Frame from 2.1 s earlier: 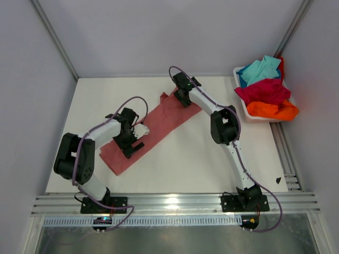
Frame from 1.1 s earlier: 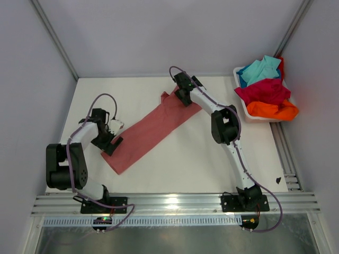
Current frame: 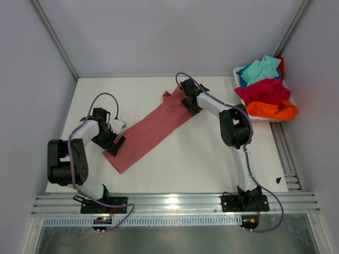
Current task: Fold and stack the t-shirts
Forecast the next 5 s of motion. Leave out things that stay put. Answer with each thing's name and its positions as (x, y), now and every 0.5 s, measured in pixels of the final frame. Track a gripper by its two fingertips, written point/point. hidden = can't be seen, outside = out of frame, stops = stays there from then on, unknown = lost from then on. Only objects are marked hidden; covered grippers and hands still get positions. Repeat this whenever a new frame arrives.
salmon-red t-shirt: (154, 128) (154, 125) (155, 124) (159, 123) (162, 124) (167, 126) (170, 128) (173, 129) stops
robot's left gripper: (103, 146)/(116, 155) (103, 147)/(116, 156) (108, 147)/(120, 158) (119, 147)/(129, 161) (130, 150)/(138, 164) (138, 155)/(144, 170) (146, 160)/(150, 176) (153, 163)/(155, 180) (162, 163)/(165, 180) (164, 128)/(170, 149) (143, 119)/(155, 134)
robot's right gripper: (199, 111)/(210, 100) (197, 104)/(209, 93) (198, 101)/(209, 90) (198, 98)/(210, 89) (198, 98)/(210, 89) (200, 96)/(211, 86) (200, 96)/(210, 85) (198, 95)/(208, 84) (192, 96)/(202, 85) (194, 96)/(204, 85) (195, 97)/(207, 87)

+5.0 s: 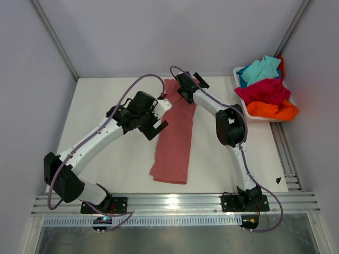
robot's left gripper: (143, 119)/(155, 134) (144, 127)/(156, 141) (151, 137)/(160, 151) (163, 152)/(168, 169) (173, 158)/(176, 175) (181, 162)/(184, 180) (181, 162)/(183, 180) (176, 128)/(184, 148) (126, 103)/(145, 114) (132, 111)/(148, 122) (146, 73)/(161, 80)
robot's right gripper: (195, 97)/(207, 87) (192, 98)/(204, 88) (190, 100)/(201, 89) (189, 99)/(200, 88) (189, 98)/(200, 88) (189, 98)/(200, 88) (189, 98)/(200, 87) (197, 79)/(212, 69) (220, 104)/(240, 97) (205, 143)/(216, 130) (192, 160)/(197, 144)

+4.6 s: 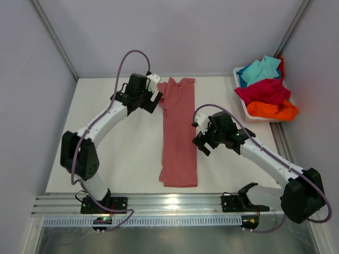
robot's left gripper: (137, 96)/(153, 106) (152, 76)/(166, 84) (161, 83)/(174, 89) (164, 93)/(173, 97) (162, 87)/(175, 92) (167, 84)/(176, 88) (168, 90)/(175, 92) (170, 92)/(170, 92) (163, 87)/(163, 87) (160, 89)/(162, 90) (148, 84)/(161, 89)
robot's right gripper: (199, 148)/(209, 134) (193, 160)/(198, 144) (188, 159)/(192, 143) (186, 161)/(190, 146) (186, 161)/(190, 146) (184, 160)/(189, 145) stops

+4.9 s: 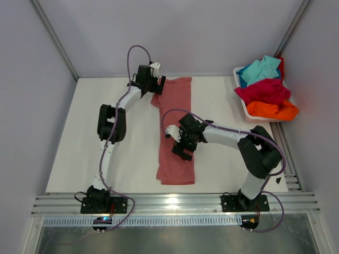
robot's left gripper: (149, 85)/(162, 89) (144, 79)/(159, 84) (156, 83)/(169, 90) (166, 85)/(177, 92) (165, 91)/(177, 97) (159, 71)/(173, 79) (139, 101)/(153, 113) (159, 145)/(164, 162) (170, 159)/(172, 178) (174, 164)/(174, 183) (171, 170)/(171, 188)
robot's right gripper: (183, 159)/(187, 144) (183, 159)/(187, 144) (183, 159)/(187, 144) (183, 159)/(187, 144) (183, 159)/(187, 144) (186, 149)/(191, 133) (214, 109)/(232, 100) (218, 117)/(234, 109) (217, 117)/(233, 109) stops

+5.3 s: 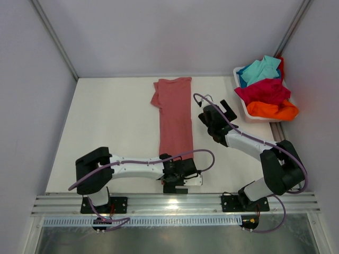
salmon-red t-shirt: (175, 130) (175, 130) (175, 130) (176, 129) (176, 121) (176, 112) (174, 108) stops
robot's left gripper: (170, 171)/(169, 188) (169, 172)/(169, 189) (170, 179)/(170, 182) (171, 177)/(171, 178) (176, 151)/(176, 152) (178, 114)/(179, 115) (172, 98)/(172, 99) (171, 99)/(171, 100) (172, 100)/(172, 101) stops
robot's right gripper: (216, 120)/(231, 111) (216, 120)/(231, 111) (216, 120)/(231, 111) (218, 119)/(234, 111) (223, 116)/(240, 109) stops

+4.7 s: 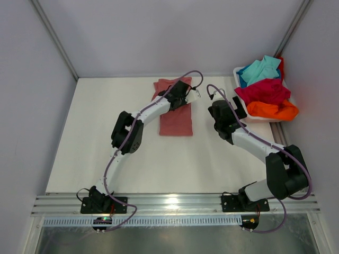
robot's left gripper: (173, 102)/(174, 103) (173, 97)/(174, 99) (166, 85)/(173, 97) (162, 79)/(174, 91) (160, 115)/(169, 132) (160, 133)/(167, 149) (170, 121)/(178, 137) (172, 130)/(180, 145) (174, 130)/(183, 144) (181, 124)/(190, 138) (181, 134)/(189, 147)

